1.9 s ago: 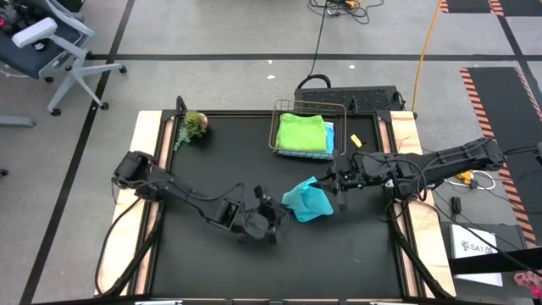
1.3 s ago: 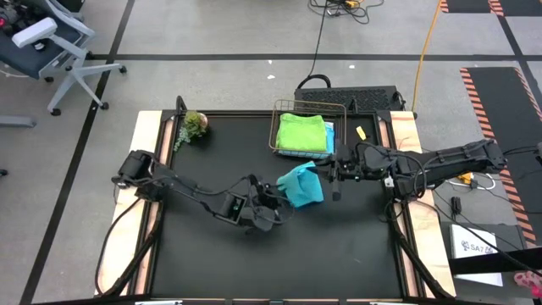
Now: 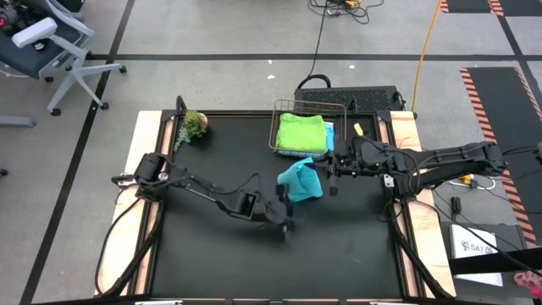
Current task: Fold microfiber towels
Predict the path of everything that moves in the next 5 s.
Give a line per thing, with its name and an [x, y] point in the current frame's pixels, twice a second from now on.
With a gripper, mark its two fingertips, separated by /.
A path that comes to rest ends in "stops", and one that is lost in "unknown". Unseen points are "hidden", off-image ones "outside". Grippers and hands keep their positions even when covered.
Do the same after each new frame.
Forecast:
turquoise microfiber towel: [301, 181] [303, 181] [296, 184] [294, 184] [299, 184] [298, 189] [297, 191] [300, 193] stops
left gripper: [285, 188]/[296, 203] [290, 186]/[299, 197] [286, 182]/[296, 195] [283, 195]/[293, 205] [283, 199]/[291, 206] [284, 202]/[287, 205] [282, 204]/[284, 206] [280, 202]/[282, 206] [279, 198]/[282, 205] [280, 197]/[283, 204] [284, 200]/[287, 205]
right gripper: [306, 163]/[306, 165] [307, 164]/[307, 167] [294, 169]/[294, 171] [300, 166]/[300, 169] [305, 167]/[305, 169] [307, 175]/[307, 178] [307, 175]/[307, 178] [307, 175]/[307, 178] [307, 176]/[307, 179] [307, 176]/[307, 178] [307, 172]/[307, 174]

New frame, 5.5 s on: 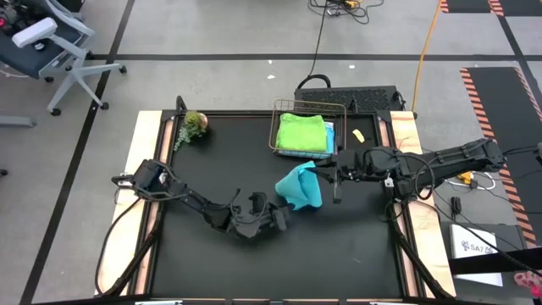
left gripper: [288, 202]/[291, 206] [290, 194]/[293, 197] [297, 194]/[301, 197] [295, 192]/[301, 196] [290, 186]/[298, 191] [286, 187]/[295, 195] [286, 197]/[292, 205] [289, 198]/[297, 206] [293, 197]/[303, 205] [290, 183]/[299, 197] [288, 181]/[296, 195]
right gripper: [307, 168]/[307, 170] [307, 166]/[307, 168] [307, 165]/[307, 168] [307, 165]/[307, 168] [307, 166]/[307, 168] [307, 166]/[307, 169] [307, 168]/[307, 170] [307, 169]/[307, 172] [307, 171]/[307, 174] [303, 171]/[303, 174] [291, 176]/[291, 179]

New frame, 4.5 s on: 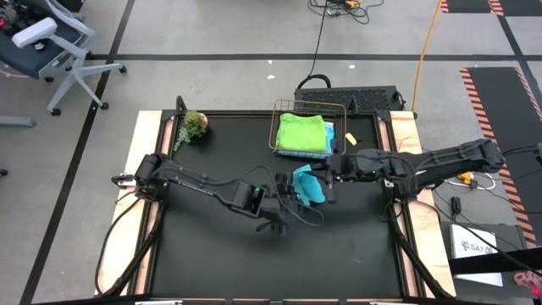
turquoise microfiber towel: [306, 186] [300, 190] [299, 192] [300, 192] [300, 192] [294, 193] [300, 176] [309, 164] [315, 164] stops
left gripper: [290, 183]/[299, 197] [288, 181]/[296, 195] [287, 181]/[293, 191] [287, 179]/[291, 187] [285, 177]/[289, 184] [281, 176]/[285, 182] [279, 184]/[288, 191] [284, 186]/[298, 194] [294, 180]/[310, 188] [297, 180]/[315, 186] [297, 183]/[314, 187]
right gripper: [303, 171]/[303, 174] [291, 176]/[291, 179] [291, 177]/[291, 180] [291, 176]/[291, 178] [292, 174]/[292, 177] [294, 174]/[294, 176] [307, 157]/[307, 160] [319, 145]/[319, 148] [325, 143]/[325, 146] stops

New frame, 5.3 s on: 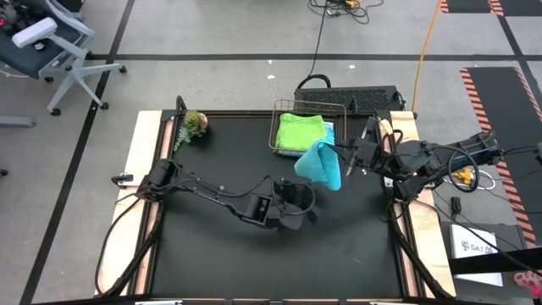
turquoise microfiber towel: [319, 164] [315, 169] [316, 169] [315, 169] [315, 174] [306, 175] [297, 180] [288, 185] [285, 180] [286, 167] [290, 159]
left gripper: [297, 185]/[313, 188] [296, 170]/[311, 176] [296, 161]/[307, 168] [294, 158]/[297, 161] [296, 161]/[298, 163] [285, 172]/[288, 174] [273, 170]/[275, 171] [261, 167]/[263, 169] [254, 160]/[256, 161] [251, 149]/[252, 151] [253, 146]/[254, 147]
right gripper: [325, 144]/[325, 147] [324, 150]/[324, 152] [324, 152]/[324, 155] [326, 152]/[326, 154] [323, 157]/[323, 159] [323, 158]/[323, 161] [321, 172]/[321, 174] [320, 185]/[320, 188] [321, 181]/[321, 184] [324, 166]/[324, 168] [327, 158]/[327, 160]

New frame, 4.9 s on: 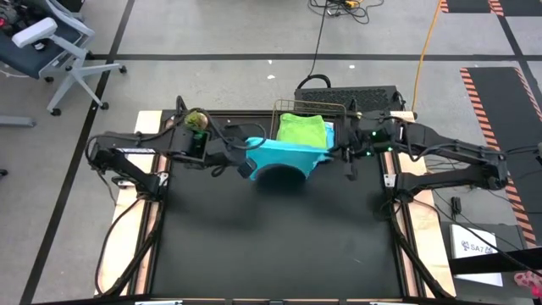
turquoise microfiber towel: [286, 157] [288, 177] [286, 189] [287, 175] [289, 162] [291, 167] [293, 167] [292, 180] [292, 193] [292, 205] [292, 213]
left gripper: [249, 141]/[250, 142] [252, 168]/[253, 171] [251, 175]/[252, 178] [249, 154]/[250, 156] [250, 147]/[251, 150] [253, 149]/[254, 151] [253, 151]/[254, 154] [254, 172]/[255, 174] [255, 192]/[255, 195] [255, 208]/[256, 210] [256, 213]/[257, 216]
right gripper: [326, 153]/[326, 156] [324, 190]/[324, 192] [326, 200]/[326, 202] [331, 168]/[331, 170] [332, 153]/[332, 156] [334, 153]/[334, 155] [335, 153]/[335, 156] [332, 178]/[332, 181] [329, 204]/[329, 206] [328, 224]/[328, 227] [327, 230]/[327, 232]

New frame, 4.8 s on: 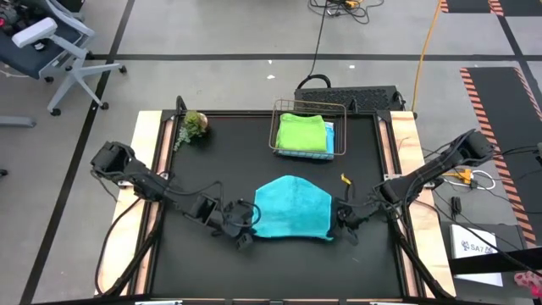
turquoise microfiber towel: [292, 210] [291, 217] [290, 225] [289, 233] [288, 241] [295, 234] stops
left gripper: [255, 213]/[256, 216] [257, 213]/[258, 215] [257, 216]/[258, 219] [257, 220]/[258, 223] [257, 225]/[258, 227] [262, 216]/[263, 219] [256, 212]/[260, 221] [252, 225]/[256, 236] [256, 223]/[260, 234] [264, 198]/[270, 208] [268, 191]/[277, 197]
right gripper: [329, 232]/[329, 235] [324, 226]/[324, 229] [323, 228]/[324, 231] [324, 231]/[325, 234] [325, 235]/[326, 237] [322, 220]/[323, 223] [323, 218]/[325, 226] [333, 237]/[336, 248] [331, 235]/[335, 247] [326, 214]/[330, 225] [322, 200]/[326, 210]

